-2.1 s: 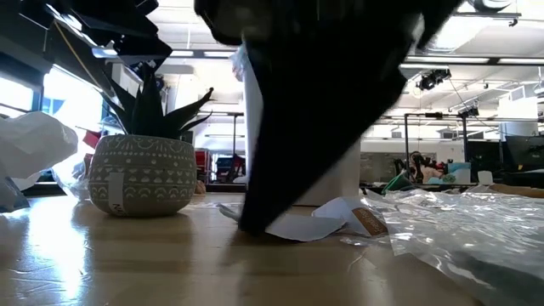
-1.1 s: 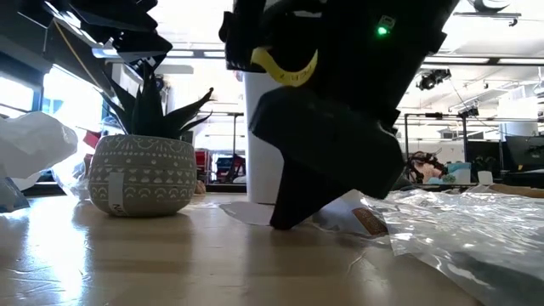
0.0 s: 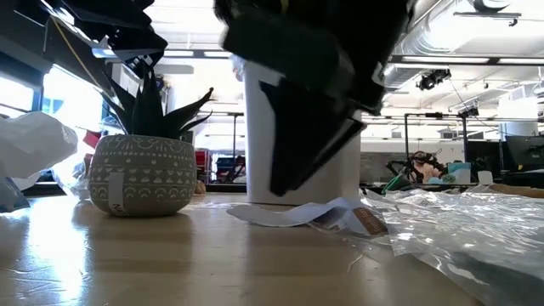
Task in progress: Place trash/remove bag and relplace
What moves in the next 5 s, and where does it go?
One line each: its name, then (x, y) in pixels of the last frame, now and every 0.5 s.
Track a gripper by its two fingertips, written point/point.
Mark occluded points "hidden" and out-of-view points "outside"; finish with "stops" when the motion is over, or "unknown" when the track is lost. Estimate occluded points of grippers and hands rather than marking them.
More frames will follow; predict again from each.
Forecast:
flat white paper scrap: (285, 214) (298, 214) (311, 214) (311, 214) (311, 214) (311, 214) (305, 213) (289, 210) (274, 196) (262, 133) (253, 83)
white and orange wrapper: (351, 217) (359, 216) (367, 215) stops
robot's left gripper: (166, 44)/(152, 25) (165, 45)/(152, 26) (157, 48)/(141, 28) (154, 49)/(138, 30) (152, 48)/(136, 29) (156, 42)/(139, 22) (159, 41)/(143, 21) (163, 38)/(148, 19) stops
robot's right gripper: (279, 191)/(291, 187) (327, 207)/(341, 203) (300, 194)/(315, 193) (276, 182)/(292, 183) (332, 135)/(345, 139) (317, 158)/(334, 169) (294, 201)/(322, 217) (296, 234)/(319, 243) (297, 237)/(297, 238) (268, 133)/(268, 133) (246, 39)/(247, 39)

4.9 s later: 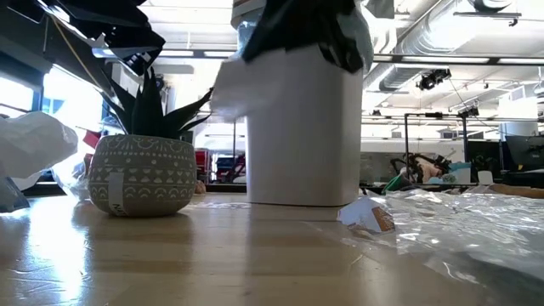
flat white paper scrap: (253, 83) hidden hidden (257, 208) (257, 208) (257, 208) (257, 208) (257, 208) (257, 206) (283, 162) hidden
robot's left gripper: (163, 41)/(148, 22) (163, 41)/(148, 22) (163, 41)/(148, 22) (158, 53)/(143, 35) (164, 75)/(150, 60) (163, 88)/(148, 73) (163, 89)/(149, 74) (164, 88)/(149, 73) (167, 83)/(153, 67) stops
robot's right gripper: (247, 59)/(247, 59) outside outside outside outside (217, 169)/(248, 164) (232, 192)/(253, 174) (244, 227)/(262, 203) (267, 222)/(268, 221) (287, 176)/(287, 176) outside

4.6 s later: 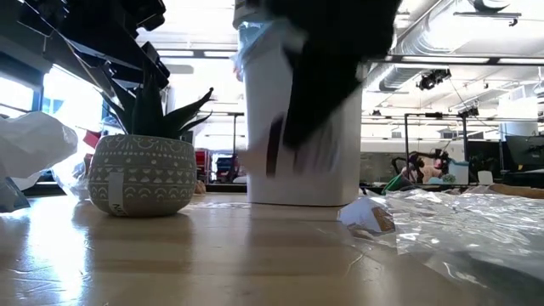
robot's left gripper: (166, 82)/(152, 67) (169, 80)/(155, 63) (171, 77)/(157, 61) (171, 77)/(157, 60) (171, 77)/(157, 60) (172, 75)/(159, 58) (195, 40)/(182, 21) (201, 106)/(199, 95) (161, 144)/(162, 138) (145, 144)/(151, 142) (146, 165)/(150, 161)
robot's right gripper: (292, 143)/(292, 143) outside outside outside outside outside outside outside (379, 16)/(386, 32) (371, 14)/(379, 30) (367, 10)/(375, 26)

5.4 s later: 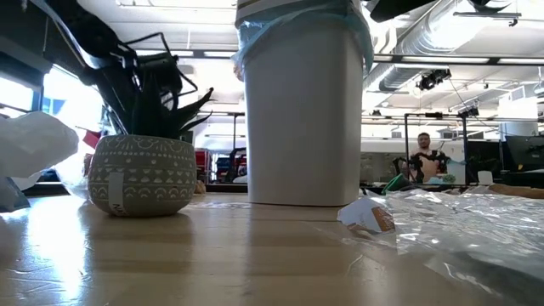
large crumpled brown paper: (136, 174) (155, 180) (160, 156) (165, 45) hidden hidden hidden hidden hidden hidden hidden
robot's left gripper: (155, 187)/(161, 184) (166, 193)/(167, 193) (185, 156)/(185, 156) (193, 53)/(193, 53) outside outside outside outside (208, 15)/(207, 2) (160, 118)/(157, 113) (150, 166)/(149, 164)
robot's right gripper: (364, 5)/(372, 22) (363, 3)/(372, 21) (362, 2)/(371, 21) outside/(369, 18) outside/(364, 13) outside outside outside outside outside outside

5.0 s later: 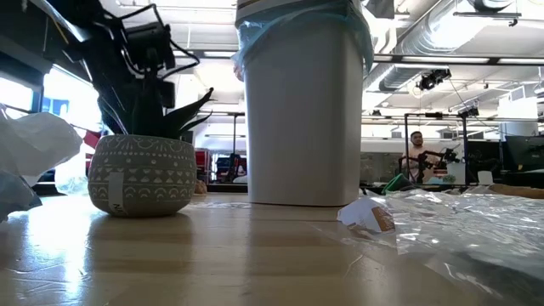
small crumpled brown paper: hidden hidden (183, 192) (205, 130) (212, 25) hidden hidden hidden hidden hidden hidden
robot's left gripper: (150, 166)/(149, 164) (151, 196)/(151, 195) (164, 197)/(164, 197) (194, 131)/(194, 131) (194, 26)/(194, 26) outside (276, 7)/(277, 6) (261, 6)/outside (199, 16)/(200, 6) (155, 112)/(154, 108) (139, 161)/(132, 159)

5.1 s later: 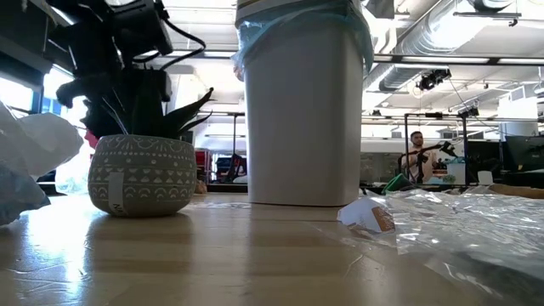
crumpled clear plastic bag: (95, 170) (116, 156) (136, 143) (153, 132) hidden hidden hidden hidden hidden hidden hidden
robot's left gripper: (139, 168)/(131, 166) (140, 201)/(134, 203) (147, 186)/(147, 186) (180, 123)/(180, 123) (208, 16)/(208, 16) outside (314, 1)/(314, 1) (314, 17)/(315, 15) outside outside (192, 44)/(186, 36)

